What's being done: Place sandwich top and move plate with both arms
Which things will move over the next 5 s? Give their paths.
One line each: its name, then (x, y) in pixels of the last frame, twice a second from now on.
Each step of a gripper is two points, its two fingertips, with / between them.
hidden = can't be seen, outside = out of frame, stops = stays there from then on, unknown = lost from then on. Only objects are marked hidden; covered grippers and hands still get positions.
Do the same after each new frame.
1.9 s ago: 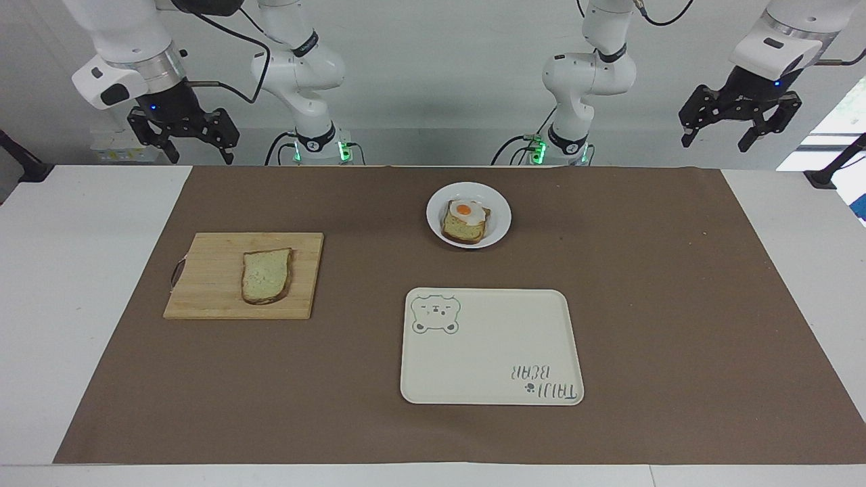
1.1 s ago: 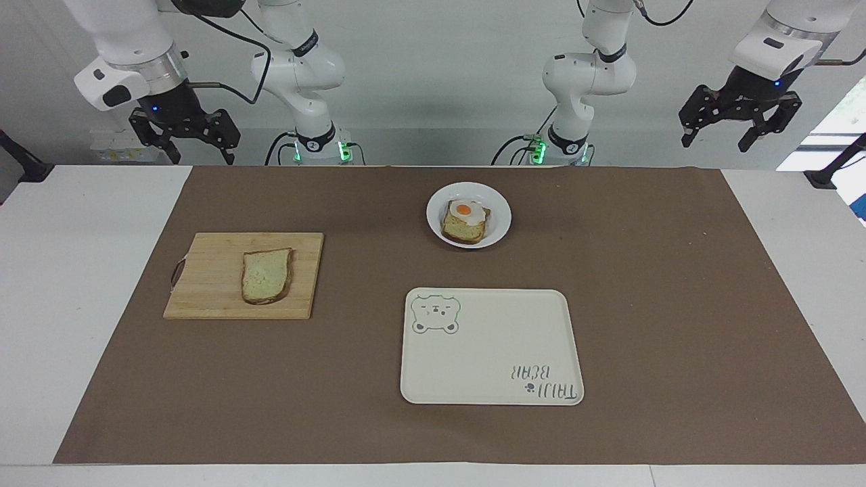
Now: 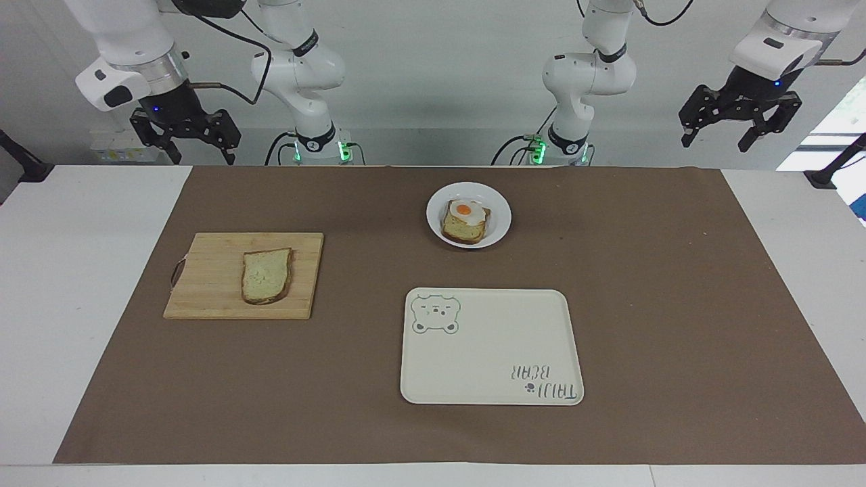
robot's right gripper: (179, 160)/(229, 161) (179, 160)/(229, 161) (179, 159)/(229, 160) (181, 159)/(231, 160) (180, 159)/(230, 160) (182, 158)/(231, 159) (182, 157)/(231, 158) (182, 158)/(231, 159) (183, 158)/(232, 159) (185, 168)/(234, 168) (199, 197)/(245, 197)

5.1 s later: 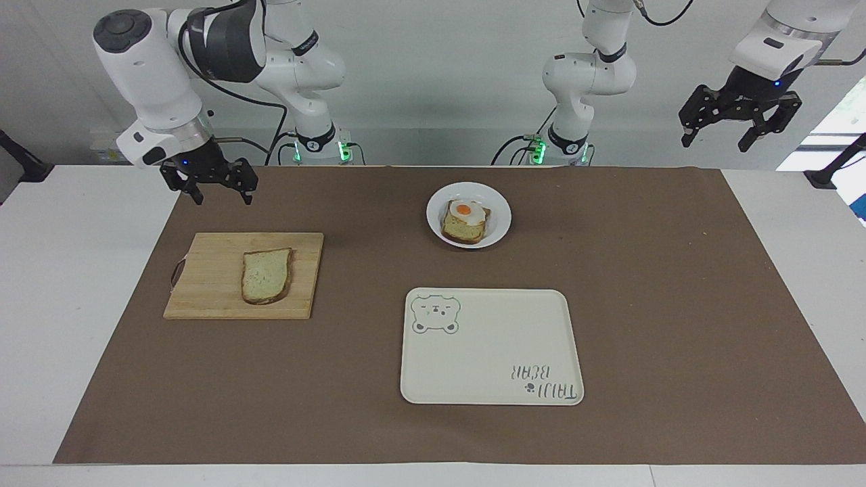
plain bread slice: (267, 275) (267, 275) (267, 275) (267, 275) (267, 275) (267, 275) (267, 275) (267, 276) (267, 273) (263, 257) (268, 243)
robot's right gripper: (202, 202)/(248, 202) (212, 229)/(255, 229) (212, 259)/(252, 258) (217, 268)/(252, 268) (224, 276)/(258, 276) (231, 275)/(262, 275) (244, 277)/(254, 277) (247, 277)/(250, 277) (246, 276)/(250, 276) (244, 258)/(248, 258) (241, 243)/(244, 242)

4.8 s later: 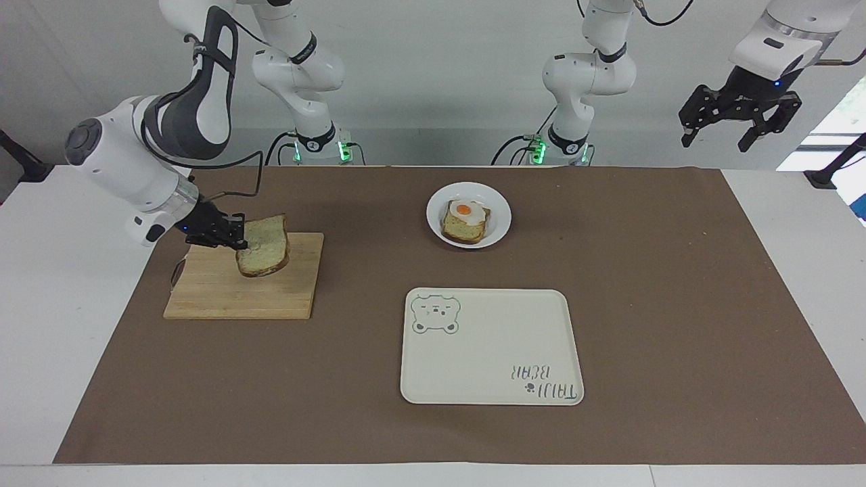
plain bread slice: (261, 246) (282, 238) (348, 235) (410, 231) (453, 226) (465, 226) stops
robot's right gripper: (241, 248)/(244, 247) (260, 241)/(264, 240) (334, 236)/(337, 236) (393, 229)/(397, 229) (435, 224)/(438, 223) (449, 223)/(452, 223) (451, 227)/(454, 227) (444, 228)/(462, 228) (416, 229)/(452, 229) (364, 224)/(403, 225) (310, 220)/(351, 221)

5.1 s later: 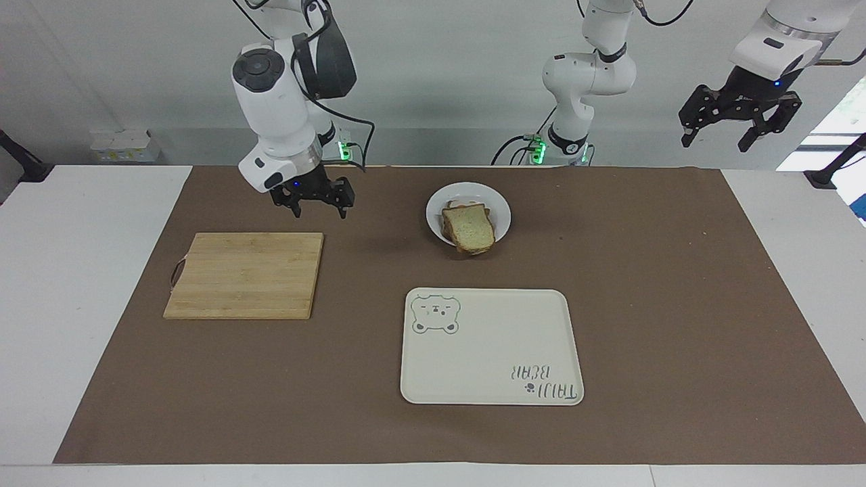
robot's left gripper: (689, 142)/(742, 146) (689, 142)/(742, 146) (689, 142)/(742, 146) (664, 137)/(715, 145) (609, 153)/(649, 169) (546, 200)/(572, 216) (524, 208)/(542, 227) (509, 212)/(523, 226) (504, 214)/(511, 222) (497, 215)/(503, 221) (496, 217)/(496, 218)
robot's right gripper: (300, 214)/(342, 215) (271, 189)/(312, 190) (238, 187)/(277, 188) (200, 195)/(240, 196) (170, 199)/(215, 201) (150, 180)/(201, 182) (158, 162)/(212, 163) (171, 163)/(224, 163) (189, 161)/(239, 163) stops

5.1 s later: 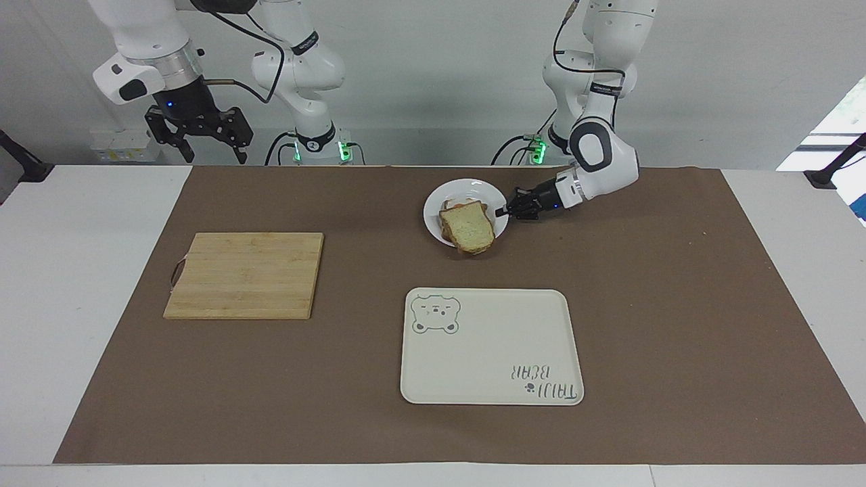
plain bread slice: (468, 227) (485, 247) (500, 299) (494, 331) (493, 345) (498, 346) (506, 349) stops
white round plate: (465, 212) (478, 233) (493, 283) (489, 312) (489, 325) (494, 325) (502, 327) stops
bread slice with fried egg: (464, 221) (476, 240) (489, 293) (486, 322) (486, 334) (491, 335) (498, 337) stops
robot's left gripper: (496, 217)/(496, 218) (512, 232)/(512, 233) (530, 284)/(531, 285) (532, 323)/(533, 324) (526, 324)/(527, 324) (538, 331)/(543, 334) (579, 332)/(595, 339) (620, 275)/(665, 288) (670, 183)/(721, 192) (690, 158)/(742, 165) (688, 159)/(740, 166)

